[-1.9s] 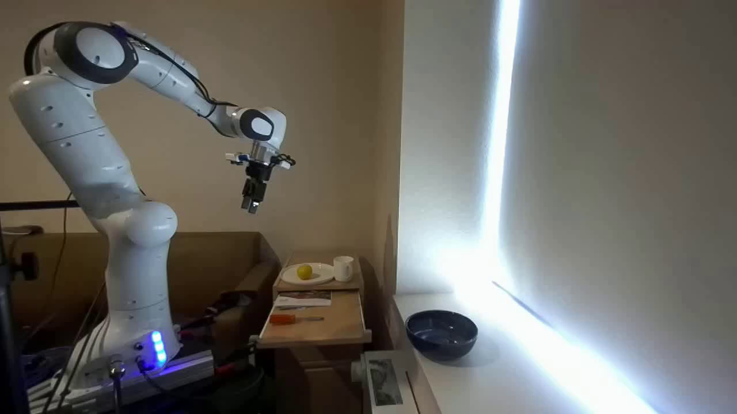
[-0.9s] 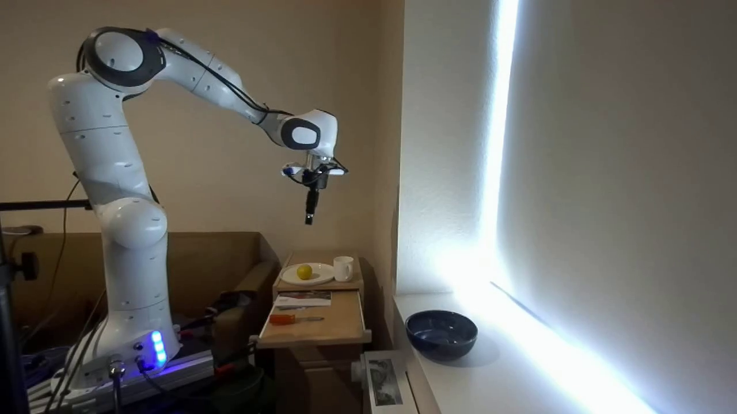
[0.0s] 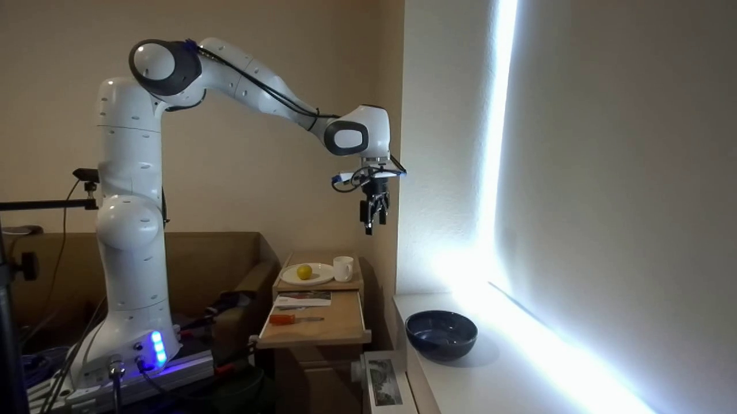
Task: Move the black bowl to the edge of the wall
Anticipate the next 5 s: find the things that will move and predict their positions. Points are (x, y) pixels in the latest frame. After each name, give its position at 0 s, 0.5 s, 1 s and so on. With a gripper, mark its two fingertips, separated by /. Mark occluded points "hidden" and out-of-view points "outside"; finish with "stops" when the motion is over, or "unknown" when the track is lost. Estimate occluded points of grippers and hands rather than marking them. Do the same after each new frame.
gripper: (371, 233)/(383, 224) (396, 274)/(416, 266) (397, 278)/(421, 272) (392, 296)/(418, 292) (392, 322)/(422, 317) (390, 326)/(419, 320) (384, 343)/(414, 340) (398, 342)/(414, 340) (408, 343)/(415, 342) (407, 339)/(414, 339) (406, 321)/(411, 320)

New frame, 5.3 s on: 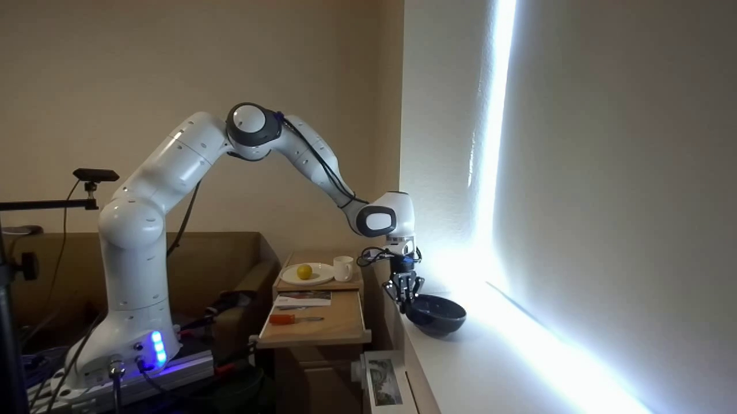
black bowl: (435, 315) (432, 312) (430, 308) (426, 302) (424, 297) (426, 298) (427, 299) stops
gripper: (404, 312)/(409, 311) (403, 306)/(408, 305) (400, 308)/(404, 307) (398, 303)/(403, 302) (400, 292)/(405, 290) (401, 308)/(405, 306) (411, 312)/(415, 310) (413, 317)/(420, 312) (410, 313)/(417, 308) (406, 319)/(424, 308) (403, 307)/(422, 294)

